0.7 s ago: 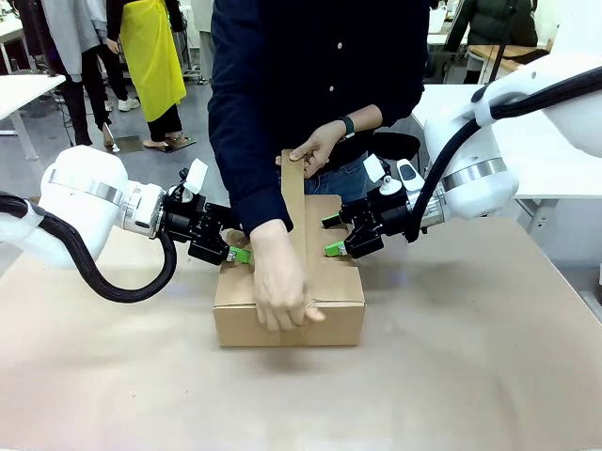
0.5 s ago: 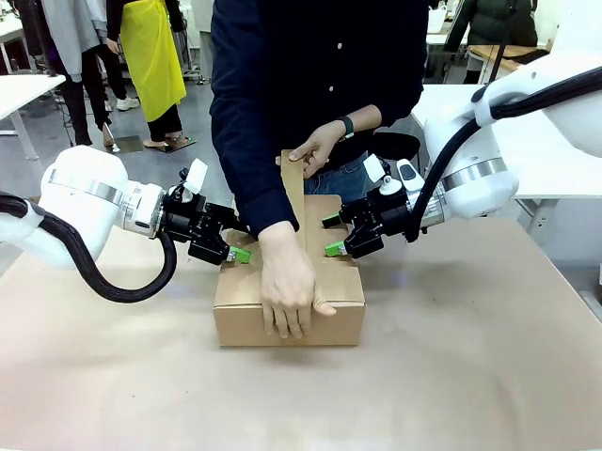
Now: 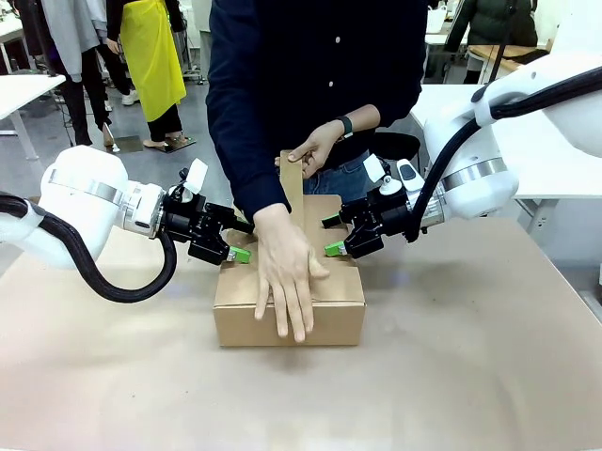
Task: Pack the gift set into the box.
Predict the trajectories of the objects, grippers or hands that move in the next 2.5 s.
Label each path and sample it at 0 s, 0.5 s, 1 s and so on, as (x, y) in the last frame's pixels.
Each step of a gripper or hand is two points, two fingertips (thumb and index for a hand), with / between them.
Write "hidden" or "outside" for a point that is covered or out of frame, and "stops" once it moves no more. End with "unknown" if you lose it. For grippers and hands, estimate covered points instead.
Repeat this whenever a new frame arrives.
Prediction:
brown packing tape strip: (293, 248) (293, 250) (293, 257) (293, 263) stops
hand on the left: (328, 274)/(309, 332) (319, 210)/(304, 257) (307, 201)/(303, 230) (295, 193)/(303, 203) outside outside
hand on the right: (289, 158)/(276, 163) (288, 163)/(280, 167) (293, 173)/(289, 179) (299, 184)/(297, 191) outside outside
robot's right gripper: (324, 226)/(326, 250) (324, 226)/(326, 250) (324, 227)/(326, 251) (324, 227)/(326, 251) (324, 227)/(326, 250) (326, 207)/(330, 233)

